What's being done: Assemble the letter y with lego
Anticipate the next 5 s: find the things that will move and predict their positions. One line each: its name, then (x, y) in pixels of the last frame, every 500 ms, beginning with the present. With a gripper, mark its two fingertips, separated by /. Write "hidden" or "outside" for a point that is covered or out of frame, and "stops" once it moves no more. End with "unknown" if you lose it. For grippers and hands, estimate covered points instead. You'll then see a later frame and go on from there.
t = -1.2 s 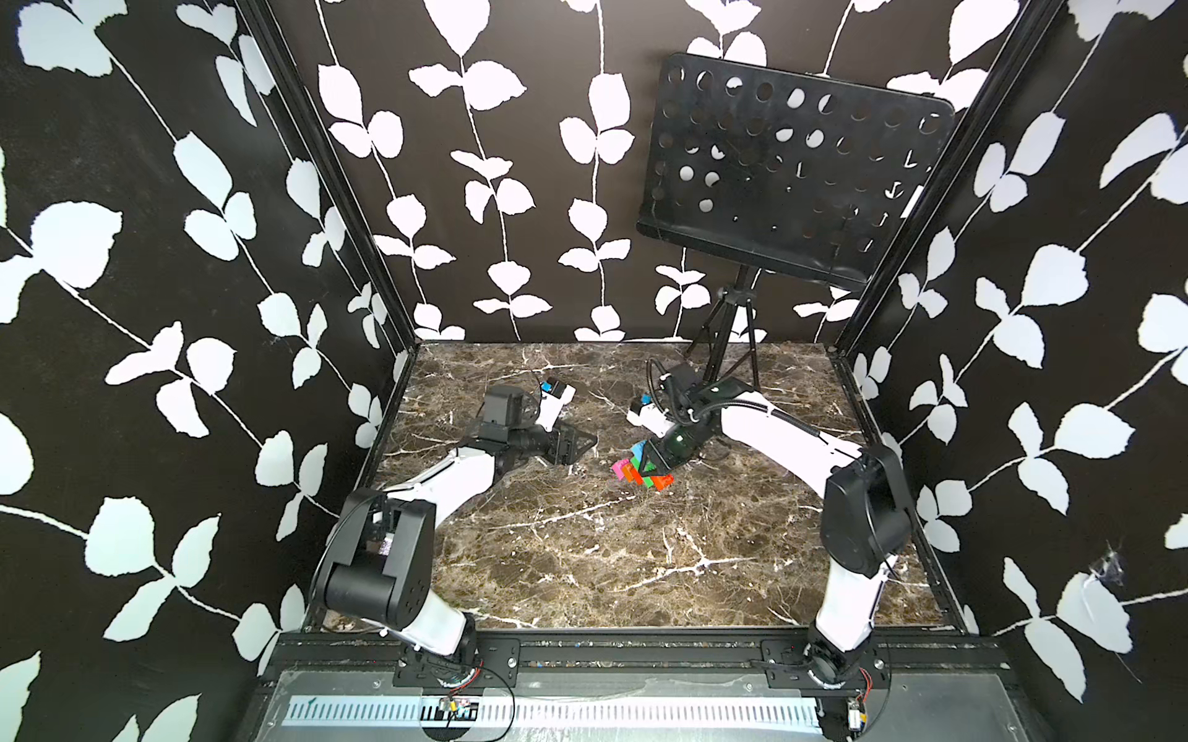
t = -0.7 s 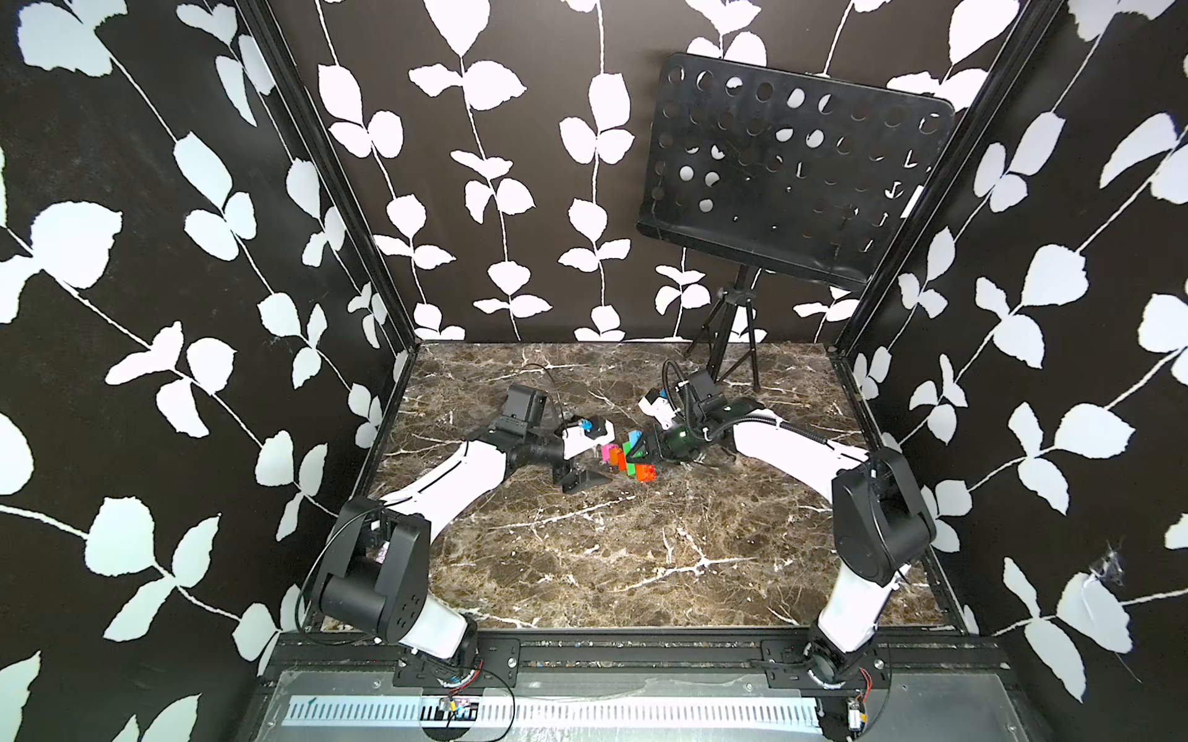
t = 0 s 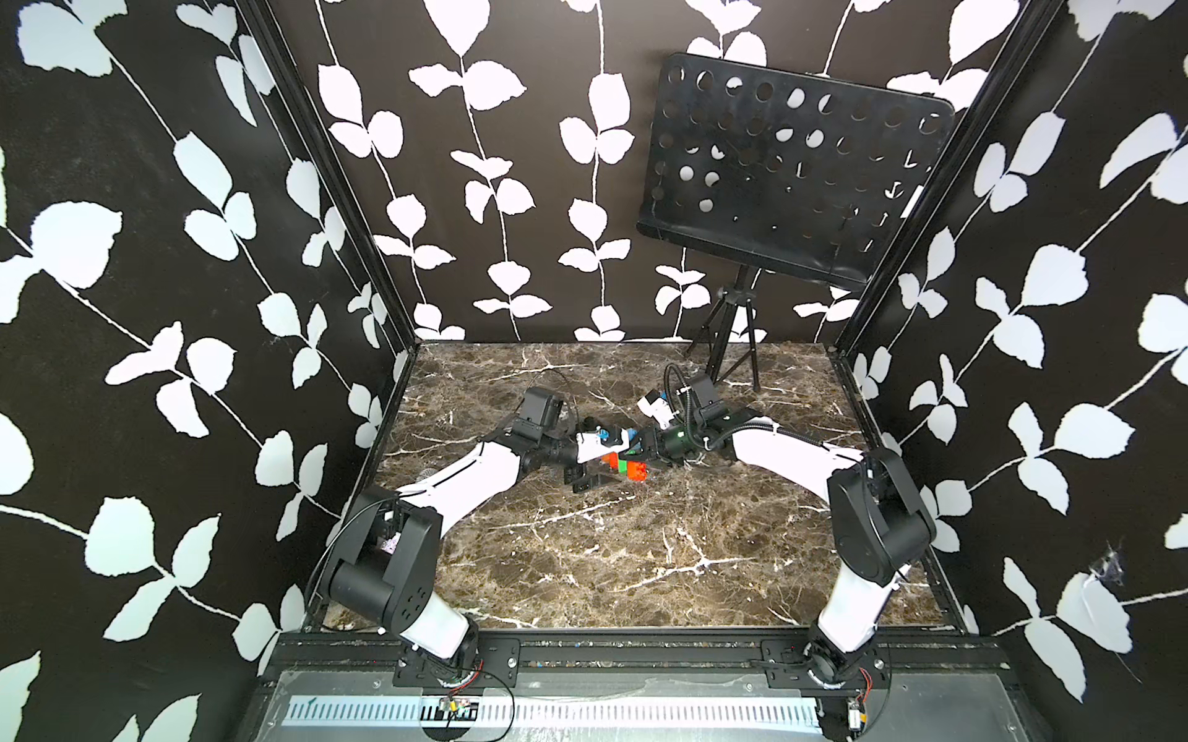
multicolored lego assembly: (622, 460) (620, 458) (614, 462) (614, 460) (609, 462) (601, 464) (594, 469) stops
robot's left gripper: (618, 440)/(621, 480) (618, 439)/(623, 477) (619, 442)/(623, 475) (619, 444)/(623, 473) (613, 443)/(624, 466) (595, 448)/(619, 455) (584, 464)/(611, 466) (581, 472)/(608, 471) (575, 473)/(611, 472) (511, 420)/(555, 418) (464, 454)/(508, 457)
robot's right gripper: (620, 457)/(628, 460) (617, 455)/(625, 459) (612, 458)/(619, 462) (611, 455)/(625, 460) (641, 419)/(659, 423) (665, 434)/(684, 439) (667, 436)/(686, 440) (671, 440)/(690, 444) (678, 444)/(701, 449) (748, 426)/(791, 436) (769, 459)/(816, 460)

